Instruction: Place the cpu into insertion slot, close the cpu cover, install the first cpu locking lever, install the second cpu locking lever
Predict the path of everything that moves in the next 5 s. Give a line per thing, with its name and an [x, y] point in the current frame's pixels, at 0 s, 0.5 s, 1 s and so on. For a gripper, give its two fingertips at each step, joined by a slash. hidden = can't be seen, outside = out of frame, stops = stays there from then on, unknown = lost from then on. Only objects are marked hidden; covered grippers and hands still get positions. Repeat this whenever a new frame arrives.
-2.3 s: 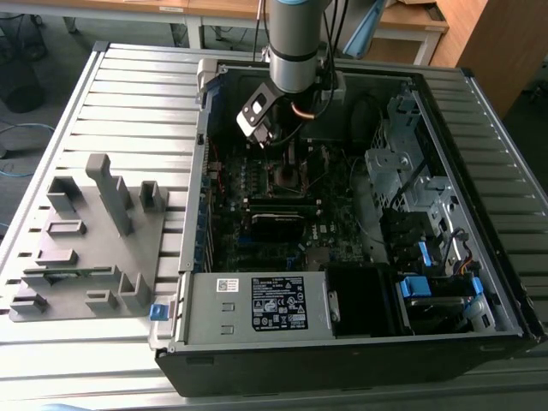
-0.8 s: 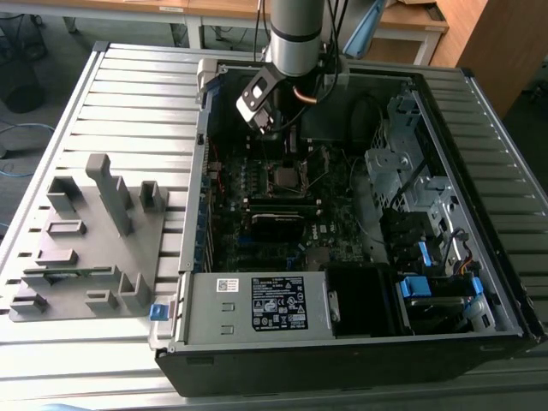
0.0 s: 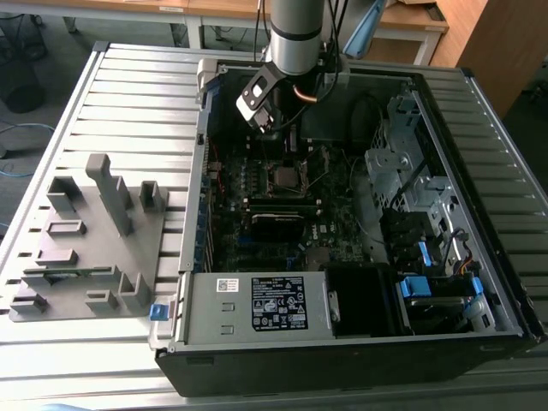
gripper: [277, 173]/[277, 173] [277, 173]/[277, 172] [277, 172]/[277, 172] [277, 172]/[277, 172] [277, 171]/[277, 170] [277, 170]/[277, 170] [277, 169]/[277, 169] [278, 167]/[278, 167] [278, 164]/[278, 164] [278, 160]/[278, 160] [279, 157]/[279, 157]

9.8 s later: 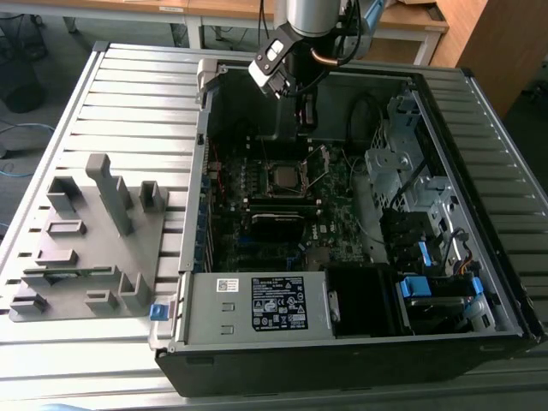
gripper: [289, 156]/[289, 155] [290, 156]/[290, 155] [292, 156]/[292, 155] [294, 156]/[294, 155] [297, 156]/[297, 155] [301, 156]/[301, 155] [306, 156]/[306, 155] [313, 156]/[313, 156] [319, 156]/[319, 156] [325, 156]/[325, 156] [330, 156]/[330, 156]

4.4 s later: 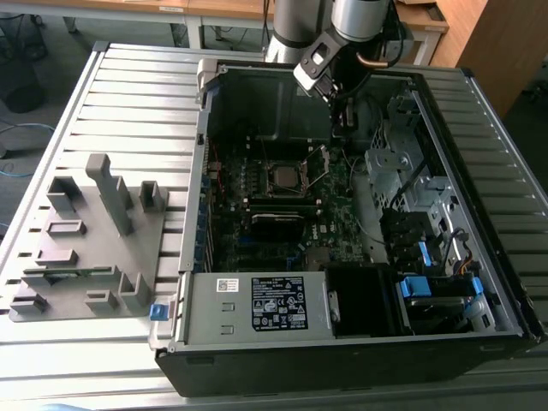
gripper: [324, 156]/[324, 156] [330, 156]/[330, 156] [331, 156]/[331, 156] [331, 156]/[331, 156] [331, 158]/[331, 157] [330, 160]/[330, 160] [330, 163]/[330, 163] [330, 166]/[330, 165] stops

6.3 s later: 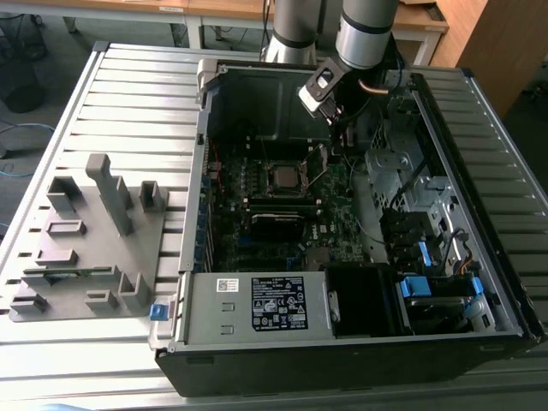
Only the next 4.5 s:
metal cpu cover: [313, 165] [310, 164] [306, 164] [300, 168] [294, 172] [288, 176] stops
gripper: [324, 169]/[324, 169] [317, 170]/[317, 169] [307, 170]/[307, 170] [297, 170]/[297, 170] [295, 170]/[295, 170] [295, 170]/[295, 170] [295, 170]/[295, 170] [291, 170]/[291, 170] [286, 171]/[286, 171] [285, 171]/[285, 171]

